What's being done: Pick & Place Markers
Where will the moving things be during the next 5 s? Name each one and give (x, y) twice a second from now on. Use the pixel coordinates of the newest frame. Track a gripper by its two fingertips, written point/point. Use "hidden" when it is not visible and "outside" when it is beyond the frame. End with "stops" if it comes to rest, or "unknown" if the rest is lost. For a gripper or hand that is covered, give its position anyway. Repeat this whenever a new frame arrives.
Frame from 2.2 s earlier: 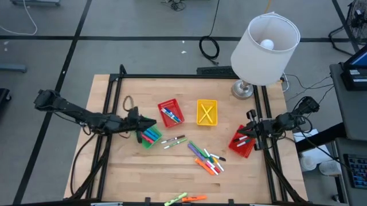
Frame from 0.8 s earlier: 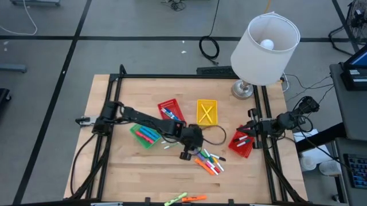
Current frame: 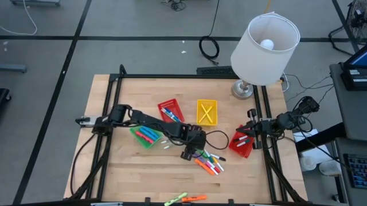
green marker: (198, 149) (199, 149) (200, 149) (203, 140) (209, 114) (218, 111) (228, 113) (238, 116) stops
white marker with dark green cap: (209, 156) (209, 156) (222, 142) (224, 138) stops
white marker with black cap: (218, 157) (218, 157) (223, 153) stops
robot's left gripper: (199, 142)/(196, 149) (197, 143)/(195, 149) (195, 146)/(195, 146) (198, 137)/(197, 138) (207, 117)/(207, 117) (206, 113)/(206, 113) (212, 114)/(212, 116) (203, 100)/(203, 100) (165, 98)/(165, 98) (151, 102)/(151, 102) (146, 99)/(146, 100)
robot's right gripper: (239, 129)/(239, 129) (239, 129)/(239, 129) (239, 129)/(239, 129) (239, 129)/(239, 129) (239, 129)/(239, 129) (238, 129)/(238, 129) (238, 129)/(238, 129) (235, 122)/(235, 122) (229, 113)/(229, 113) (233, 110)/(233, 110) (237, 115)/(237, 114)

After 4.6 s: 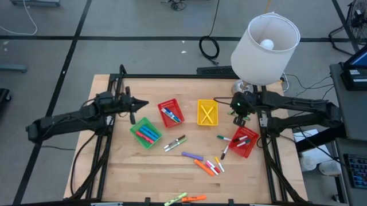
robot's right gripper: (236, 110)/(236, 110) (236, 115)/(237, 114) (236, 115)/(237, 111) (235, 117)/(236, 113) (234, 118)/(235, 114) (234, 116)/(234, 116) (231, 110)/(231, 110) (226, 105)/(226, 105) (209, 102)/(209, 102) (206, 113)/(206, 113) (204, 115)/(203, 115)

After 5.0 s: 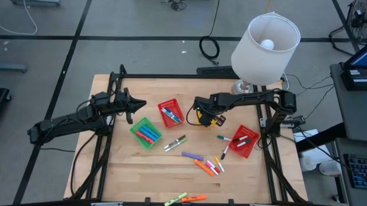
robot's left gripper: (146, 101)/(147, 103) (146, 101)/(147, 103) (146, 100)/(147, 102) (146, 101)/(147, 102) (148, 116)/(148, 118) (148, 112)/(148, 114) stops
robot's right gripper: (204, 115)/(203, 115) (205, 117)/(204, 116) (204, 112)/(204, 111) (217, 118)/(217, 118) (219, 124)/(219, 124) (219, 128)/(219, 128) (215, 130)/(215, 130) (223, 135)/(223, 135) (221, 139)/(221, 135) (223, 142)/(224, 135) (223, 141)/(223, 138)

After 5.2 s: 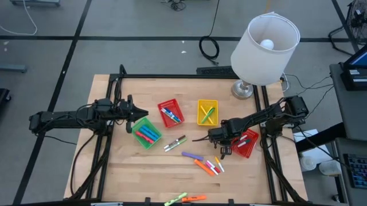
robot's left gripper: (148, 112)/(149, 113) (148, 112)/(149, 113) (148, 112)/(149, 113) (148, 112)/(149, 113) (149, 112)/(149, 113) (148, 112)/(149, 113) (149, 112)/(149, 113) (148, 111)/(149, 112) (148, 108)/(148, 110) (151, 111)/(151, 111) (166, 121)/(166, 121)
robot's right gripper: (222, 140)/(222, 139) (215, 138)/(215, 137) (231, 142)/(230, 141) (241, 146)/(241, 146) (245, 144)/(245, 143) (247, 144)/(245, 140) (231, 144)/(231, 140) (240, 142)/(240, 142) stops

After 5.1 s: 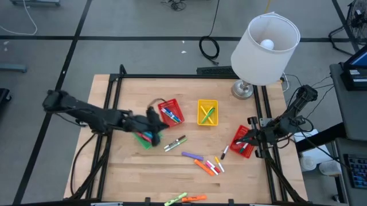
purple marker: (193, 156) (193, 156) (193, 156) hidden hidden hidden hidden hidden hidden (146, 136) (146, 136)
robot's left gripper: (170, 126)/(170, 126) (186, 147)/(186, 153) (192, 152)/(190, 160) (190, 153)/(189, 158) (190, 147)/(190, 149) (165, 124)/(165, 127) (143, 123)/(143, 125) (140, 128)/(138, 129) (140, 132)/(138, 135) (145, 131)/(143, 135) (146, 123)/(146, 123)

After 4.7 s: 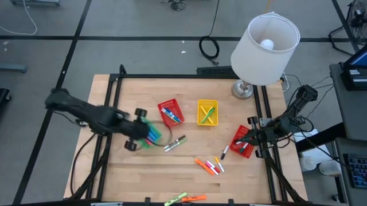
robot's left gripper: (148, 130)/(148, 131) (151, 129)/(151, 129) (155, 134)/(155, 134) (150, 129)/(150, 129) stops
robot's right gripper: (241, 140)/(241, 140) (237, 137)/(237, 137) (230, 131)/(230, 131) (220, 127)/(220, 127) (189, 135)/(189, 135) (177, 144)/(177, 144) (179, 149)/(178, 145) (178, 147)/(177, 143) (180, 147)/(179, 144) (183, 148)/(182, 145) (183, 149)/(183, 147)

